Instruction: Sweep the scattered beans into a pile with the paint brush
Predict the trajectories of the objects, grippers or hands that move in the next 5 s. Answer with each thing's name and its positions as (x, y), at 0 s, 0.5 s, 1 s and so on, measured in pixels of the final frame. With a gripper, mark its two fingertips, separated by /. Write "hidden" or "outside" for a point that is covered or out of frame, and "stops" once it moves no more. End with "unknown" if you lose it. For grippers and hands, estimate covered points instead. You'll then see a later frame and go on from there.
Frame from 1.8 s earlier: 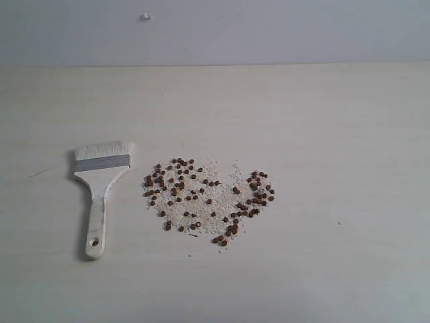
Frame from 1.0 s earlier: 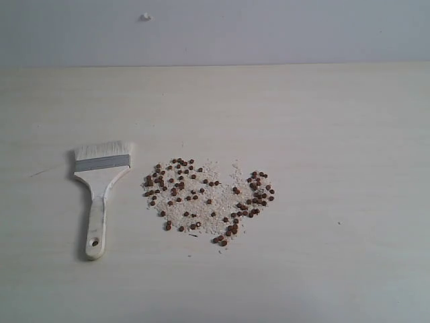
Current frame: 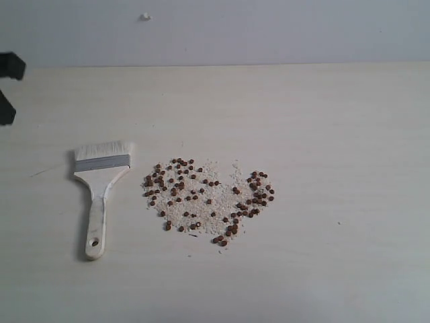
white paint brush: (101, 187) (101, 187) (101, 187) (101, 187) (101, 187) (101, 187) (101, 187) (101, 187) (101, 187) (107, 184) (115, 174)
robot's left gripper: (11, 116)/(11, 116) (66, 151)/(66, 151) (69, 187)/(108, 188) (75, 209)/(115, 206) (81, 218)/(120, 214) (80, 219)/(119, 215) (75, 220)/(114, 215) (74, 222)/(114, 218) (79, 219)/(118, 216) (93, 213)/(114, 212) (98, 198)/(118, 199)

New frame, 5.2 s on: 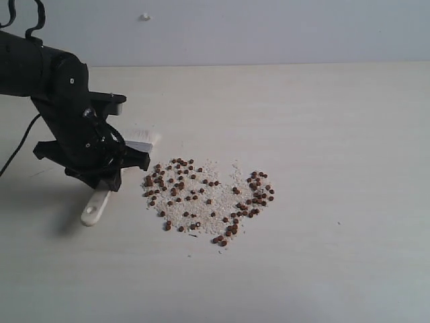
white paint brush: (118, 168) (109, 156) (93, 150) (91, 141) (92, 140) (93, 138) (95, 137) (97, 137) (109, 137) (118, 135) (121, 134)
robot's left gripper: (101, 186)/(120, 188) (86, 171)/(105, 176) (68, 154)/(87, 159) (66, 139)/(86, 144) (71, 130)/(90, 135) (71, 130)/(90, 135) (72, 130)/(91, 135) (74, 131)/(93, 136) (89, 131)/(107, 134) (97, 128)/(115, 131) (99, 126)/(117, 128)
robot's right gripper: outside outside outside outside (366, 48)/(367, 48) (206, 140)/(214, 112) (116, 162)/(128, 123) (105, 162)/(118, 128) (102, 154)/(118, 120) (105, 153)/(121, 121) (111, 142)/(117, 131)

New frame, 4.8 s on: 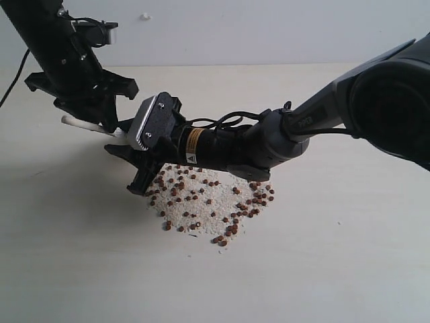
white paint brush: (121, 135) (122, 134) (124, 132) (143, 90) (187, 68) (199, 79) (192, 91) (182, 95) (189, 77) (197, 75) (195, 81)
robot's left gripper: (98, 127)/(117, 129) (102, 122)/(119, 125) (97, 46)/(150, 55) outside outside outside/(157, 18) (148, 15)/(160, 31) (178, 13)/(191, 24) (177, 9)/(191, 16) (179, 10)/(191, 15) (190, 10)/(195, 13)
robot's right gripper: (107, 149)/(120, 126) (113, 139)/(119, 128) (114, 135)/(118, 126) (127, 88)/(133, 81) (179, 39)/(184, 38) (190, 49)/(193, 48) (178, 80)/(181, 79) (174, 78)/(176, 76) (188, 52)/(190, 49) (188, 51)/(190, 49) (189, 62)/(190, 59)

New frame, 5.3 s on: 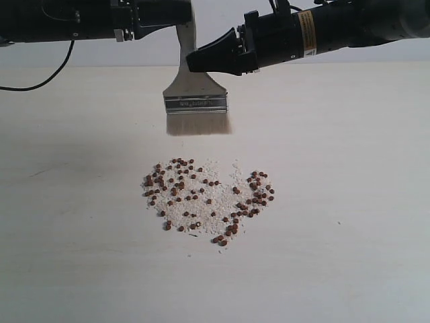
white paint brush: (194, 83) (190, 85) (186, 87) (187, 87) (189, 89) (192, 92) (189, 95) (214, 84) (300, 16) (331, 28) (349, 16)
robot's left gripper: (190, 9)/(195, 11) (190, 6)/(195, 8) (191, 5)/(193, 6) (191, 3)/(193, 3) (192, 4)/(194, 5) (201, 8)/(203, 9) (201, 8)/(203, 9) outside (94, 20)/(94, 20) outside outside
robot's right gripper: (189, 62)/(190, 60) (184, 65)/(185, 62) (181, 65)/(183, 63) (176, 48)/(179, 43) (175, 41)/(178, 35) (175, 40)/(178, 38) (175, 40)/(177, 39) (183, 42)/(186, 41) outside outside outside

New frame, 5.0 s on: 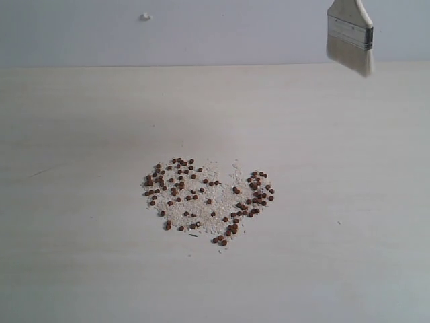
white paint brush: (349, 16) (378, 26) (403, 32) (410, 34) (422, 53) (418, 96) (347, 118) (302, 140) (266, 147) (235, 135) (247, 124)
brown beans and white grains: (206, 199) (206, 199) (206, 199) (206, 199) (206, 199) (206, 199) (206, 199) (206, 199) (204, 199) (196, 200) (196, 200)
robot's right gripper: outside outside outside outside (400, 3)/outside (425, 47)/outside (333, 84)/(343, 80) (280, 109)/(289, 105) (244, 122)/(252, 118) (209, 107)/(217, 105) (232, 91)/(239, 86)

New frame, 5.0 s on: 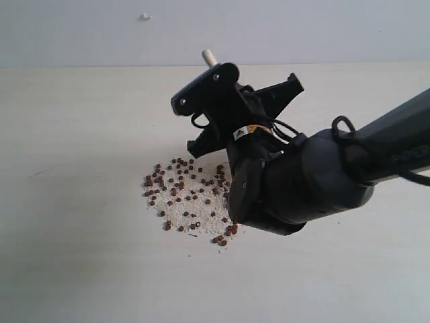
white paint brush: (247, 124) (212, 151) (238, 128) (265, 133) (247, 173) (225, 167) (218, 164) (211, 167) (207, 185) (201, 168) (200, 156)
brown beans and white grains: (196, 200) (196, 200) (196, 200) (196, 200) (194, 199) (191, 199) hidden hidden hidden (188, 194) (187, 192)
robot's right gripper: (232, 91)/(239, 86) (182, 125)/(188, 120) (177, 97)/(185, 92) (270, 108)/(279, 104) (246, 148)/(255, 145) (206, 137)/(215, 135) (187, 112)/(196, 111) (196, 148)/(204, 145) (195, 149)/(204, 148) (201, 132)/(209, 133) (198, 117)/(207, 119)

